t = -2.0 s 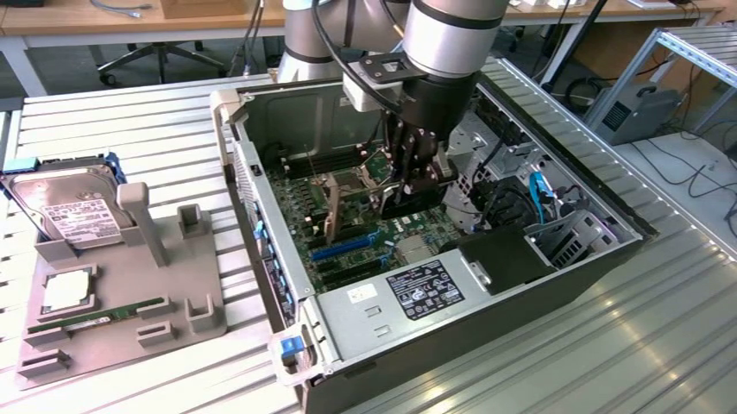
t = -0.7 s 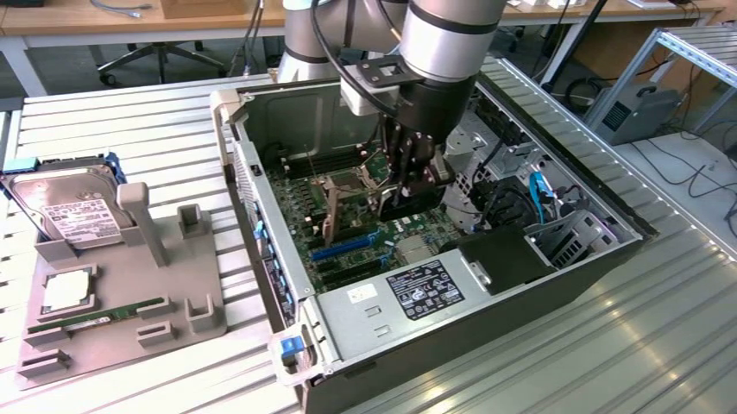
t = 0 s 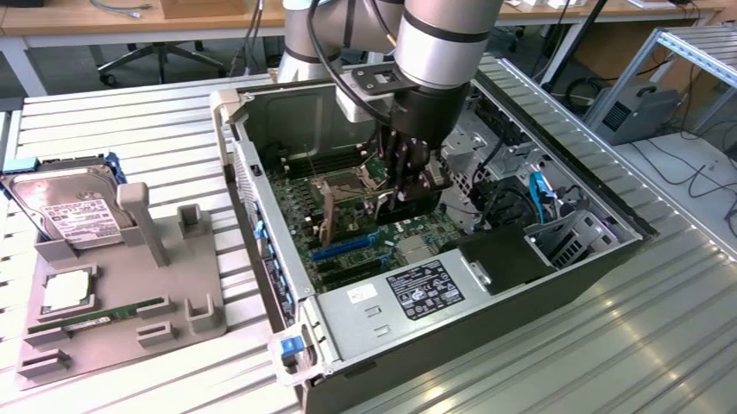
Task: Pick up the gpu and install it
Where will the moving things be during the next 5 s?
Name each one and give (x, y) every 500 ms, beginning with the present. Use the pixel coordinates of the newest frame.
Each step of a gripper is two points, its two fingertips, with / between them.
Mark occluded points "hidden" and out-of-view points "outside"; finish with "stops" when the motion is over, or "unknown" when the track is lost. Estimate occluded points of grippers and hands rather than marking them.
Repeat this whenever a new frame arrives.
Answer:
graphics card: (382, 209) (379, 212) (377, 214) (377, 214) (376, 214) (374, 215) (372, 217) (370, 218) stops
gripper: (446, 192)/(451, 201) (443, 195)/(448, 204) (441, 196)/(446, 205) (441, 197)/(446, 206) (440, 197)/(445, 206) (438, 198)/(443, 208) (436, 199)/(441, 208) (434, 200)/(439, 209) stops

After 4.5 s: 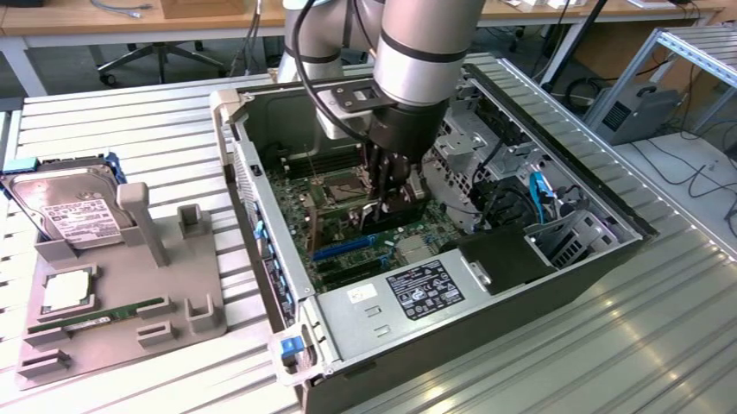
graphics card: (366, 220) (364, 220) (362, 220) (360, 221) (358, 221) (355, 222) (353, 222) (349, 223) (346, 225) stops
gripper: (431, 201)/(436, 210) (429, 201)/(434, 210) (427, 202)/(431, 211) (425, 202)/(429, 211) (422, 203)/(427, 212) (420, 203)/(424, 213) (416, 203)/(420, 213) (414, 204)/(418, 213) (410, 204)/(414, 213) (407, 205)/(410, 214) (404, 207)/(408, 216)

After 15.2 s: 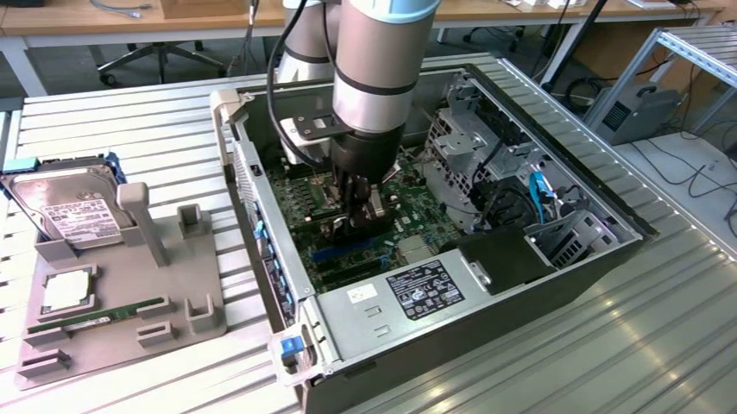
graphics card: (339, 233) (339, 233) (339, 233) (339, 233) (339, 233) (341, 232) (343, 230) (344, 228) (346, 226) stops
gripper: (403, 214)/(407, 223) (403, 215)/(407, 223) (403, 214)/(407, 223) (403, 215)/(407, 223) (405, 214)/(409, 223) (407, 214)/(412, 223) (408, 213)/(412, 222) (409, 209)/(413, 218) (410, 207)/(415, 216) stops

